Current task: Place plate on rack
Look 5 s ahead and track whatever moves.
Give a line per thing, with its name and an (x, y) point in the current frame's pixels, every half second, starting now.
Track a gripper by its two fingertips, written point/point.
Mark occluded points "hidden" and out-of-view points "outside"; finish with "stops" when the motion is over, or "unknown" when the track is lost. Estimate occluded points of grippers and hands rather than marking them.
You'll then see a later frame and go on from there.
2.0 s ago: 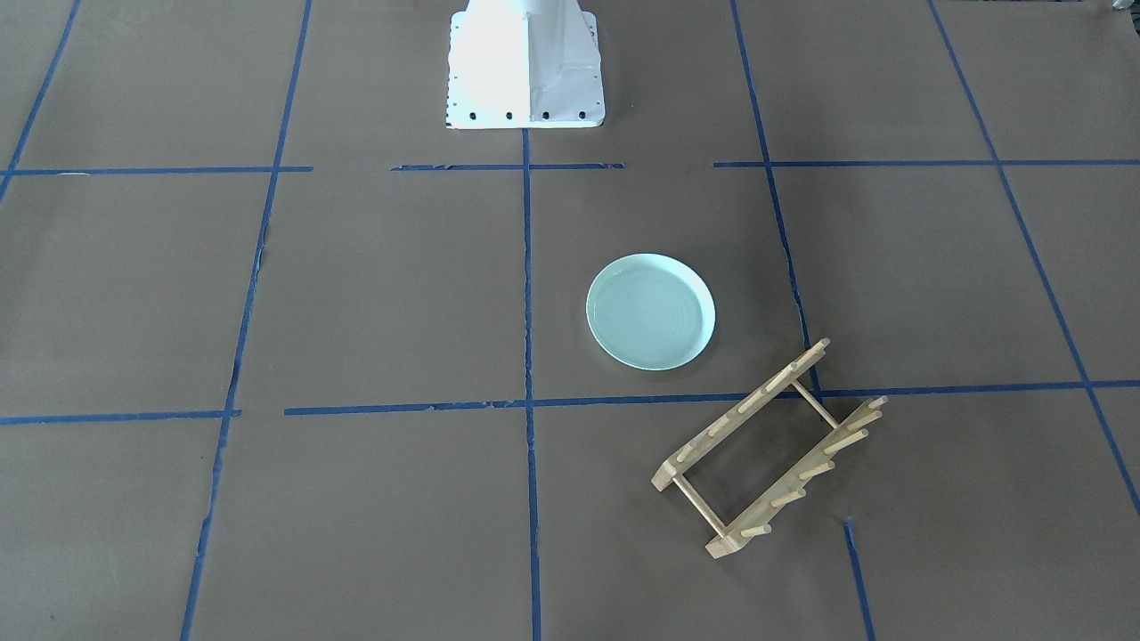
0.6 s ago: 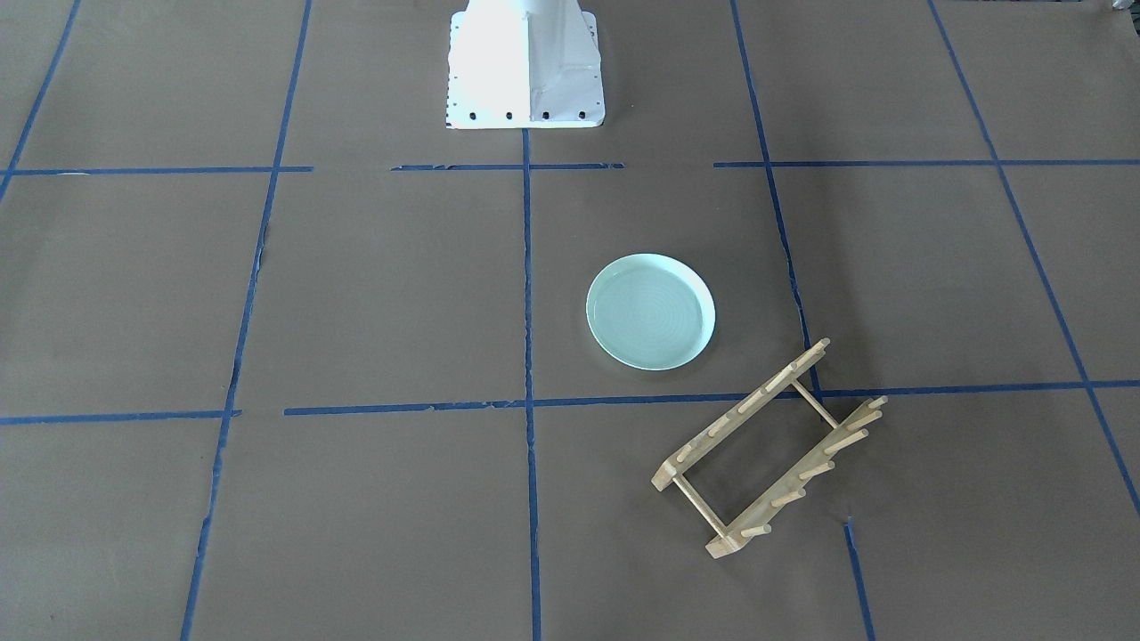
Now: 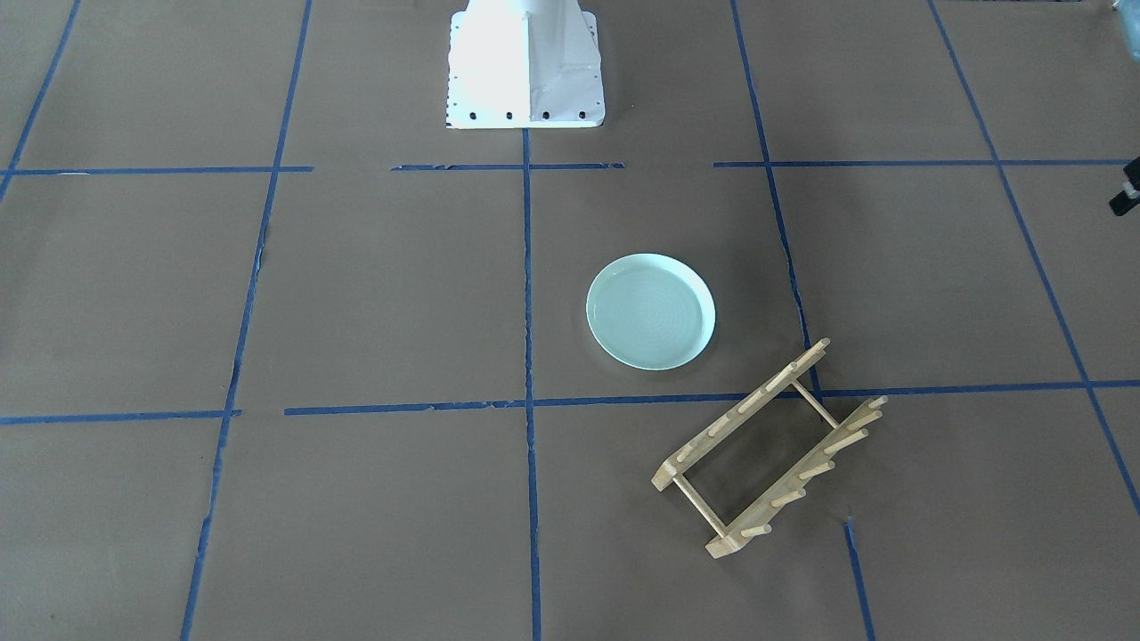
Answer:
pale green plate: (650, 312) (650, 312) (650, 312) (650, 312) (650, 312) (650, 312) (650, 312) (647, 321) (643, 332) (639, 343) (687, 372)
robot's left gripper: outside/(1081, 218) (886, 250)/(829, 254) (715, 245)/(653, 258) (650, 286)/(590, 301) (632, 297)/(578, 309) (622, 310)/(581, 318) (618, 319)/(582, 325) (599, 325)/(597, 325) (586, 337)/(584, 338) (577, 337)/(575, 337) (702, 355)/(701, 355)

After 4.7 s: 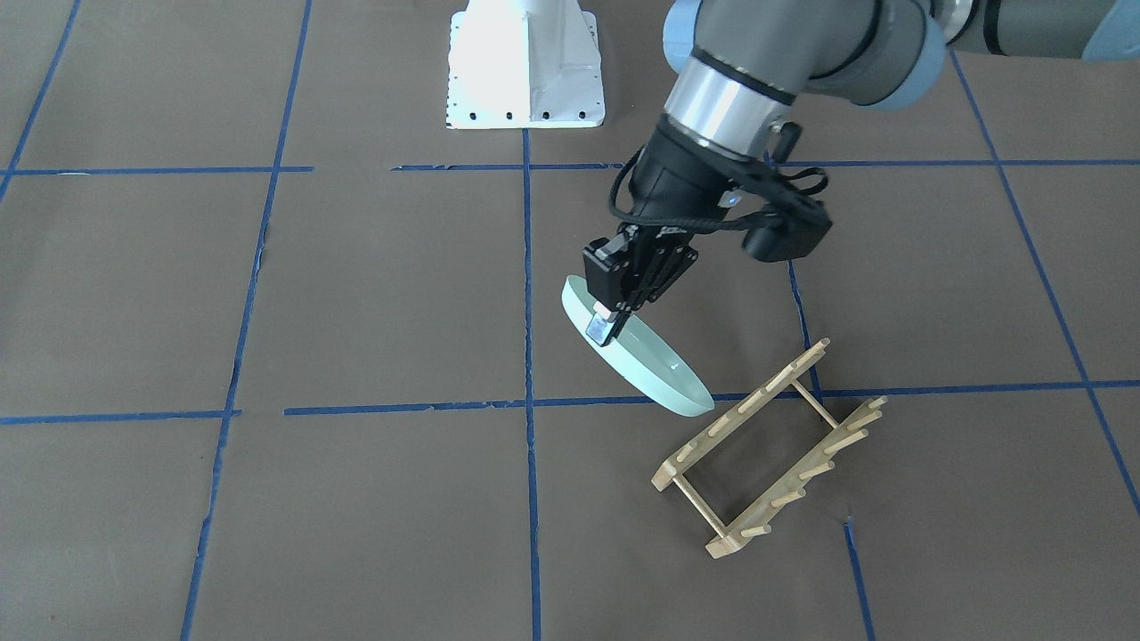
pale green plate: (638, 347) (711, 385) (770, 423) (795, 460) (781, 465) (762, 466) (753, 468) (749, 470) stops
robot's left gripper: (604, 339)/(602, 339) (741, 368)/(740, 368) (790, 413)/(790, 413) (803, 440)/(803, 440) (787, 448)/(787, 448) (762, 450)/(762, 450) (751, 449)/(751, 449) (755, 448)/(749, 448) (855, 440)/(830, 437) (1020, 409)/(964, 412) outside

